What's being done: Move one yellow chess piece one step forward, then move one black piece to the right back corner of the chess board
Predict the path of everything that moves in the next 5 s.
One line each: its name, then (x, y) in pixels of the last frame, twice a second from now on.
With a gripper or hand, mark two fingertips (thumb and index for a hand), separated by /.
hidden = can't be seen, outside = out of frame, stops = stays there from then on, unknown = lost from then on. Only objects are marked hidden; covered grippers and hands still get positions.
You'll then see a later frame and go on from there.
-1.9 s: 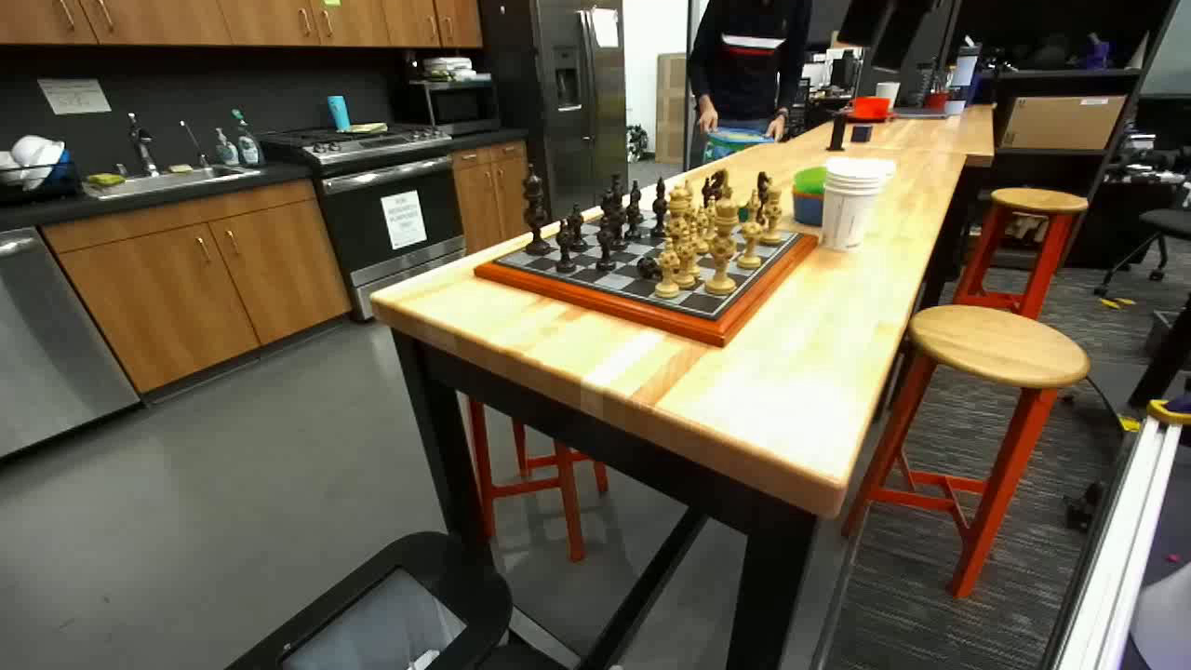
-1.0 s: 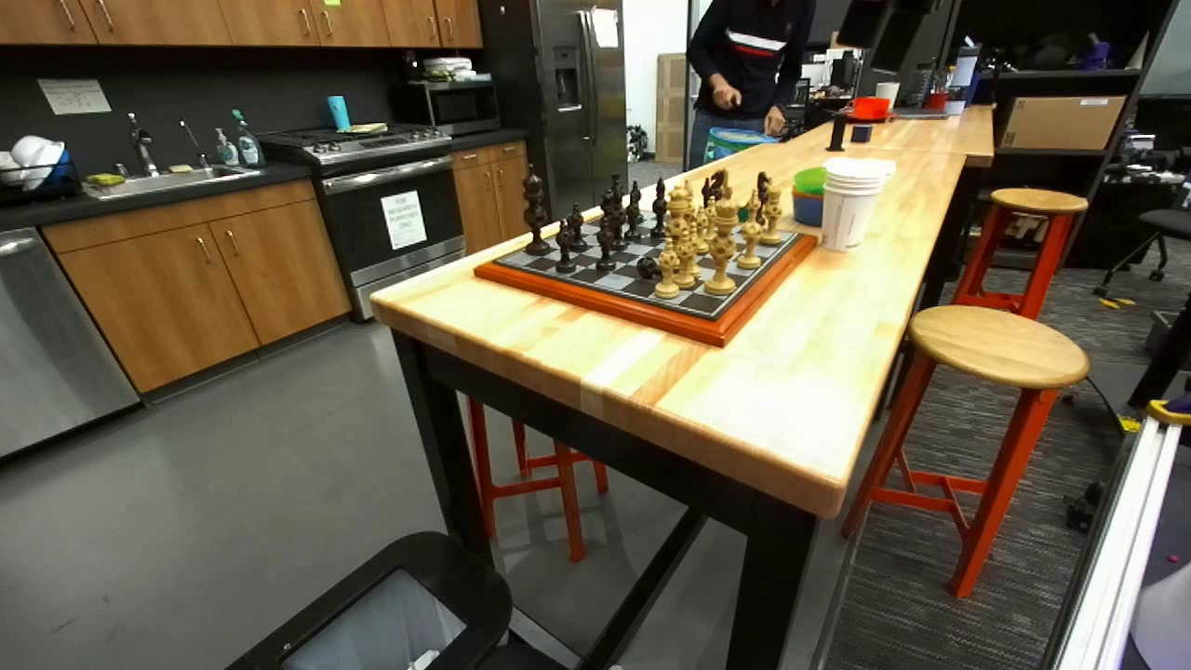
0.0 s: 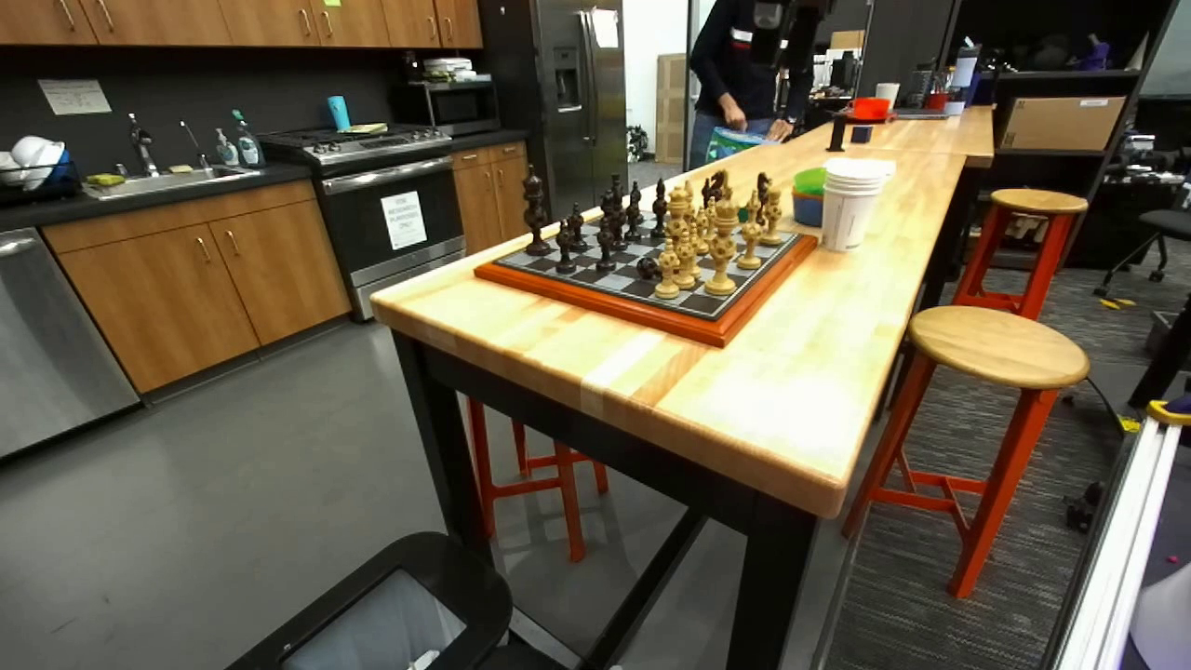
hand on the left: (744, 123)/(741, 130) (723, 121)/(717, 129) (712, 124)/(706, 132) outside outside outside (705, 122)/(701, 129) (715, 119)/(711, 126) (687, 102)/(683, 110) outside outside
hand on the right: (772, 130)/(774, 138) (746, 123)/(745, 132) (735, 119)/(732, 127) (742, 111)/(740, 118) (756, 101)/(757, 107) (768, 94)/(774, 95) (775, 88)/(786, 85) (772, 86)/(782, 84) outside outside (753, 80)/(759, 84)
gripper: (788, 75)/(758, 71) (784, 77)/(754, 74) (779, 96)/(751, 95) (748, 127)/(723, 130) (728, 141)/(705, 146) (727, 156)/(710, 160) (730, 152)/(706, 158) (733, 162)/(706, 168) (727, 176)/(702, 184) (727, 181)/(701, 188) (723, 189)/(704, 195)

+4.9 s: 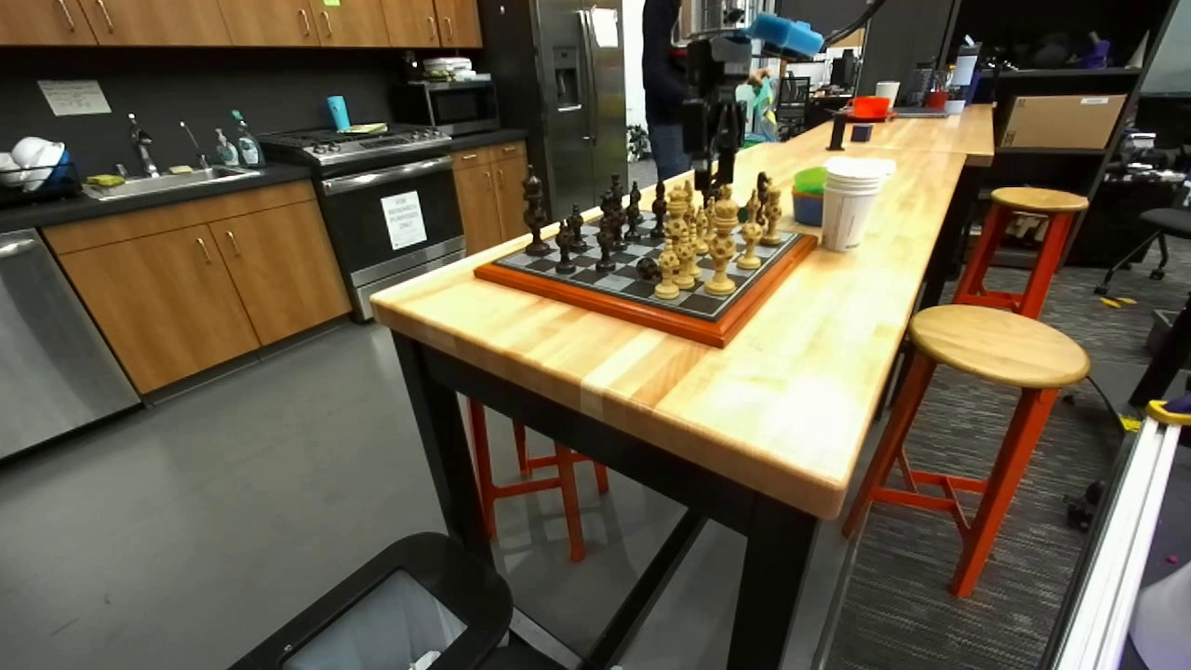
hand on the left: outside outside outside (760, 124)/(756, 132) (748, 86)/(742, 93) (759, 80)/(755, 85) (839, 108)/(850, 108) (839, 107)/(849, 109) (844, 106)/(854, 110) (854, 103)/(865, 107) (860, 96)/(870, 101)
hand on the right: (754, 80)/(759, 86) (752, 78)/(759, 78) outside outside outside outside (826, 80)/(837, 80) outside outside outside outside
gripper: (724, 187)/(703, 193) (713, 200)/(706, 203) (713, 204)/(701, 208) (711, 205)/(697, 209) (706, 211)/(703, 212) (706, 211)/(703, 212) (698, 207)/(696, 207) (690, 198)/(688, 199) stops

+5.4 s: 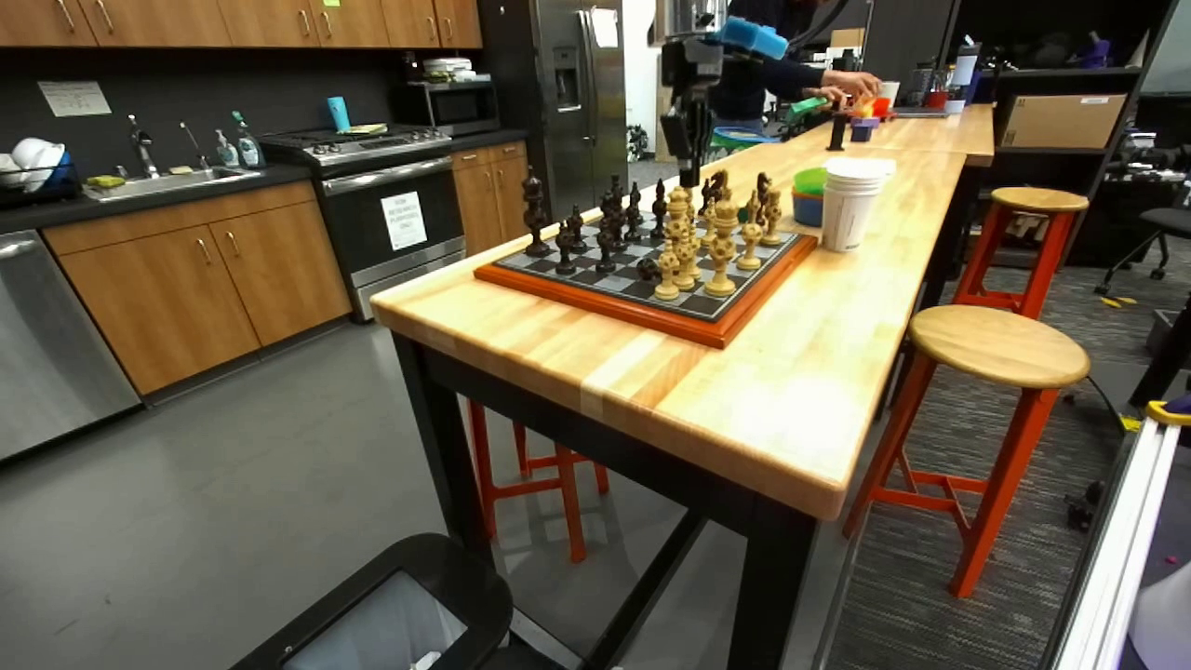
hand on the left: (865, 89)/(875, 95) (865, 95)/(876, 98) (868, 104)/(880, 106) (869, 113)/(882, 115) (869, 119)/(882, 121) (842, 92)/(853, 94) (814, 69)/(823, 71) (779, 68)/(786, 72) (771, 68)/(778, 73) (794, 70)/(803, 75) (797, 80)/(807, 84)
hand on the right: (830, 95)/(839, 99) (832, 100)/(842, 104) (838, 105)/(850, 110) outside outside outside (845, 98)/(861, 98) (790, 75)/(799, 79) (780, 67)/(788, 69) (808, 71)/(817, 68) (807, 76)/(816, 72)
gripper: (692, 189)/(688, 190) (713, 147)/(701, 149) (753, 125)/(751, 120) (755, 127)/(754, 122) (755, 127)/(754, 122) (755, 127)/(754, 122) (755, 127)/(754, 122) (751, 131)/(750, 126) (719, 139)/(711, 137) (662, 151)/(639, 153) (637, 163)/(606, 170)

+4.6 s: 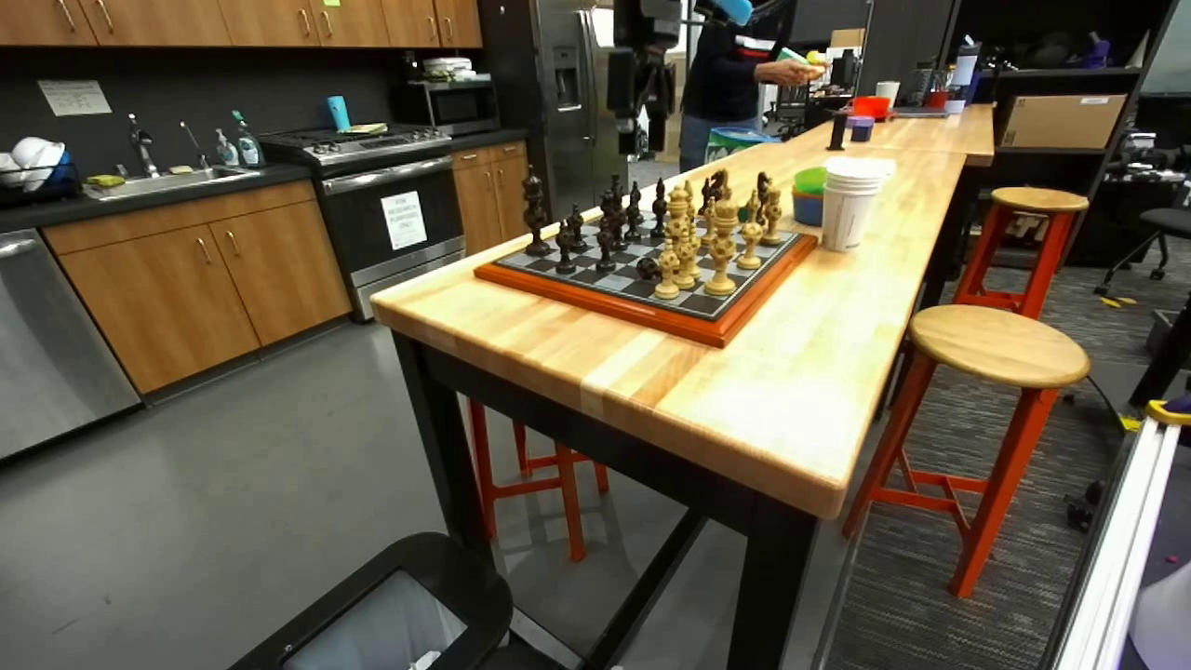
hand on the left: (804, 71)/(813, 76) (799, 84)/(807, 88) (832, 112)/(830, 123) (842, 111)/(843, 119) (851, 113)/(860, 118) (787, 98)/(791, 106) (724, 104)/(722, 113) (730, 96)/(728, 105) (743, 124)/(741, 132) (748, 103)/(747, 112) (780, 84)/(779, 96)
hand on the right: (811, 73)/(821, 71) (810, 77)/(820, 74) (876, 88)/(888, 91) (898, 88)/(911, 82) (870, 88)/(881, 85) (806, 92)/(816, 93) (756, 99)/(765, 102) outside outside outside (835, 82)/(850, 82)
gripper: (654, 155)/(629, 158) (636, 164)/(604, 172) (649, 175)/(615, 184) (664, 178)/(630, 188) (670, 186)/(640, 196) (672, 178)/(642, 188) (672, 186)/(645, 196) (668, 194)/(646, 203) (662, 203)/(655, 206) stops

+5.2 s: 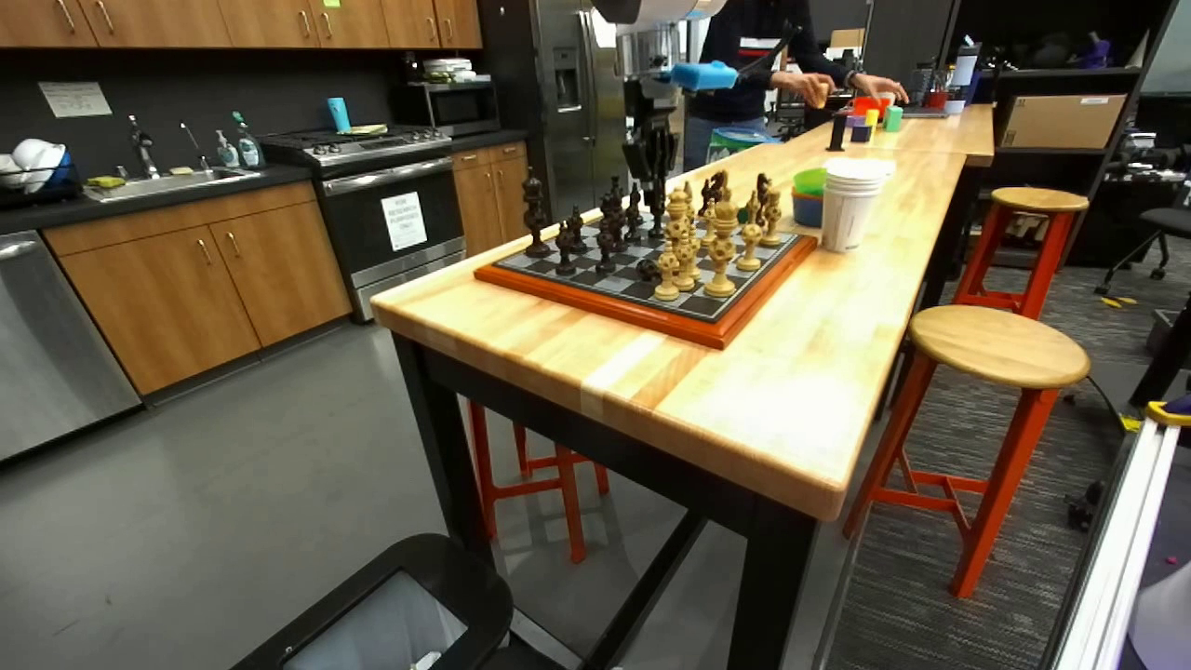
hand on the left: (823, 88)/(823, 102) (847, 112)/(858, 114) (845, 113)/(856, 117) (850, 105)/(859, 108) (861, 100)/(869, 104) (870, 99)/(881, 102) (892, 94)/(909, 87) (823, 93)/(830, 95) (731, 98)/(726, 107) (725, 116)/(721, 125) (717, 125)/(711, 132)
hand on the right: (882, 95)/(903, 95) (879, 95)/(896, 92) (888, 102)/(908, 99) (868, 92)/(882, 89) (867, 86)/(878, 84) (874, 87)/(885, 84) outside outside (743, 113)/(746, 120) (736, 121)/(740, 129) (744, 119)/(752, 123)

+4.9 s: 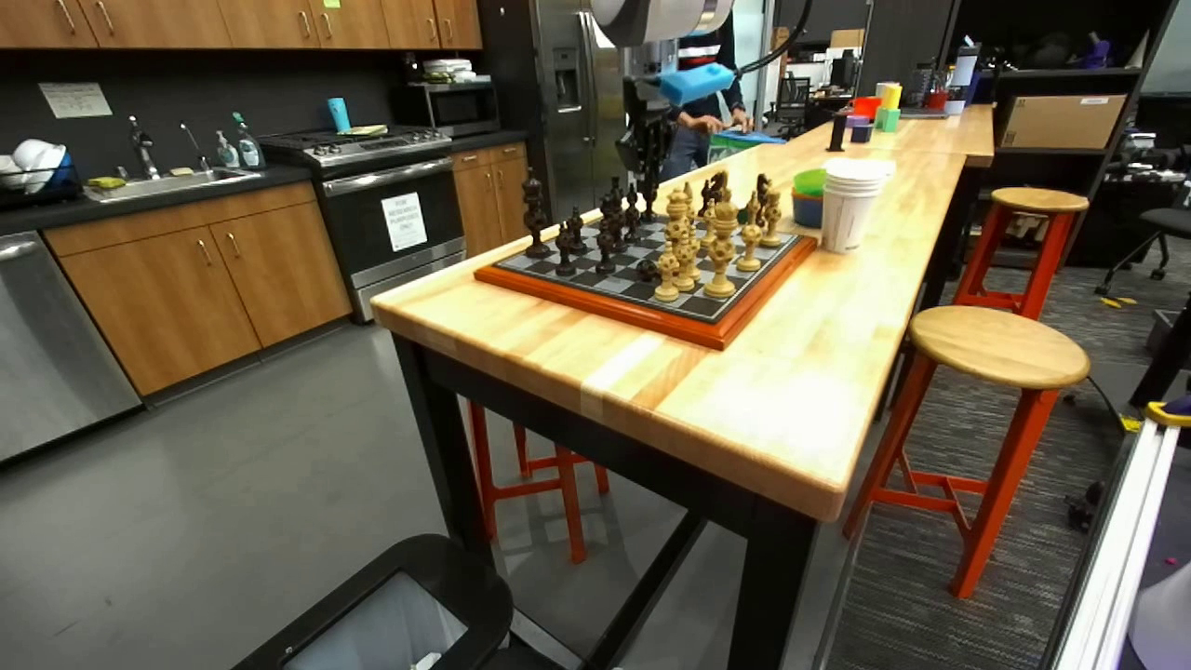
hand on the left: (718, 125)/(713, 132) (709, 125)/(705, 133) (737, 132)/(735, 140) (756, 99)/(759, 105) (814, 64)/(823, 65) (873, 79)/(886, 74) (846, 73)/(858, 73) (839, 77)/(848, 80) (845, 87)/(851, 93) (857, 84)/(865, 90) (865, 80)/(875, 84)
hand on the right: (739, 123)/(746, 128) (775, 95)/(786, 90) (763, 99)/(772, 95) (768, 94)/(777, 91) (810, 78)/(821, 75) (874, 67)/(888, 62) (852, 68)/(864, 66) (836, 70)/(846, 68) (824, 72)/(833, 70) outside outside
gripper: (652, 188)/(644, 192) (652, 183)/(644, 188) (651, 181)/(643, 186) (652, 180)/(640, 188) (657, 171)/(630, 188) (662, 173)/(639, 187) (652, 183)/(642, 189) (661, 184)/(641, 194) (672, 181)/(653, 191) (688, 156)/(660, 167) (729, 95)/(702, 95)

